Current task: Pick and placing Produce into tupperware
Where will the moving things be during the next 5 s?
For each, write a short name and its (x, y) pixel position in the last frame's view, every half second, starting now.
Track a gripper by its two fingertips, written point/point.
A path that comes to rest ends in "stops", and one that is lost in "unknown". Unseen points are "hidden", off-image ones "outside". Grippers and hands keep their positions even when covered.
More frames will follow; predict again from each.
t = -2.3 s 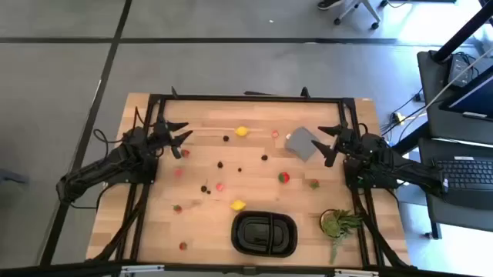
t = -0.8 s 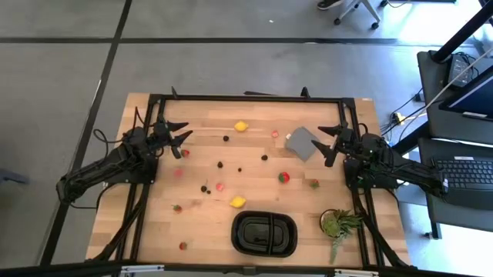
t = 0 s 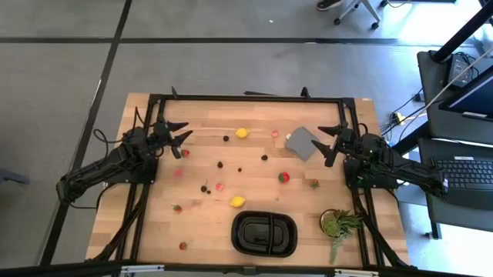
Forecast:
robot's right gripper: (312, 141)/(318, 128) (312, 141)/(318, 128) (313, 139)/(319, 126) (313, 139)/(319, 126) (313, 138)/(319, 126) (315, 140)/(319, 125) (309, 140)/(312, 123) (283, 135)/(287, 119) (277, 141)/(280, 126) (273, 143)/(276, 130) (274, 143)/(275, 135)

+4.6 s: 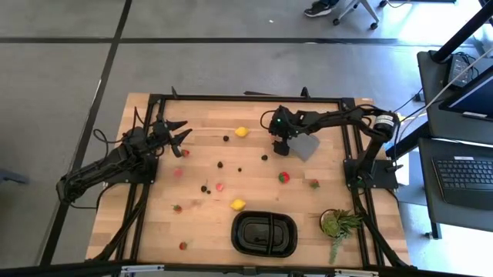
pink raspberry: hidden hidden hidden (258, 213) (257, 218) (255, 226) (254, 235) stops
robot's right gripper: (273, 144)/(276, 131) (274, 143)/(275, 136) (273, 143)/(274, 139) (259, 199)/(257, 195) (256, 225)/(254, 221) (257, 227)/(255, 221) (261, 221)/(257, 210) (277, 186)/(277, 174) (287, 178)/(287, 166) (286, 170)/(288, 158) (285, 173)/(289, 155)

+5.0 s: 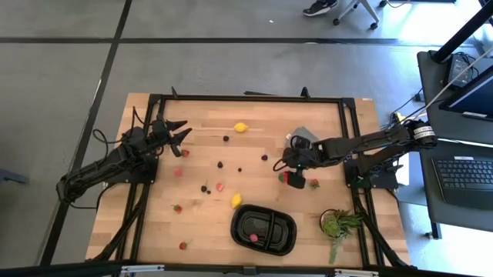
large red strawberry: (283, 178) (283, 178) hidden hidden hidden (251, 214) (252, 225) (251, 230) stops
robot's right gripper: (285, 173)/(289, 155) (282, 183)/(286, 165) (283, 187)/(285, 171) (283, 185)/(284, 175) (262, 189)/(262, 180) (252, 224)/(250, 214) (253, 234)/(251, 223) (253, 234)/(252, 222) (269, 205)/(270, 190) (310, 177)/(322, 169) (305, 187)/(318, 182)

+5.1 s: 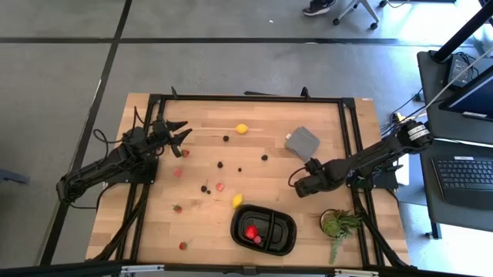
robot's right gripper: (306, 187)/(318, 183) (306, 187)/(318, 183) (307, 187)/(318, 183) (309, 186)/(316, 183) (278, 193)/(282, 189) (257, 212)/(258, 206) (256, 224)/(256, 218) (258, 229)/(257, 219) (258, 210)/(254, 197) (267, 166)/(268, 152) (263, 164)/(266, 152)

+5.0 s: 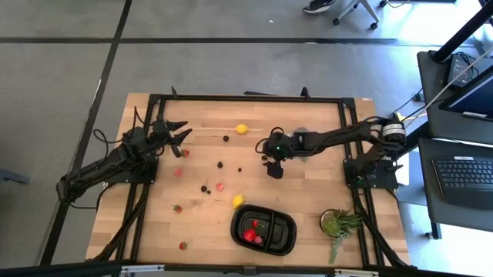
blackberry: (264, 158) (264, 158) (264, 158) (264, 158) (264, 158) (264, 158) (260, 172) (251, 205) hidden hidden hidden
robot's right gripper: (263, 164)/(266, 152) (264, 166)/(266, 153) (263, 165)/(266, 153) (264, 161)/(266, 154) (264, 162)/(266, 155) (264, 161)/(265, 156) (252, 179)/(252, 175) (250, 224)/(248, 218) (248, 220)/(247, 212) (245, 210)/(243, 197) (235, 178)/(236, 162)

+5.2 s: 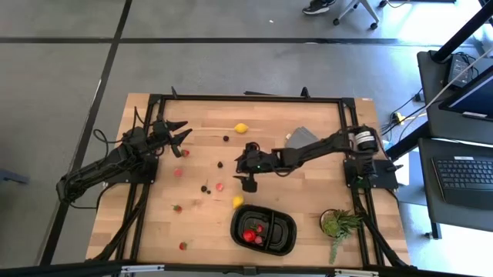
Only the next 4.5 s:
robot's right gripper: (234, 178)/(235, 162) (237, 177)/(239, 162) (238, 174)/(239, 163) (237, 175)/(238, 166) (238, 174)/(239, 168) (238, 171)/(238, 169) (242, 186)/(241, 184) (255, 220)/(254, 218) stops

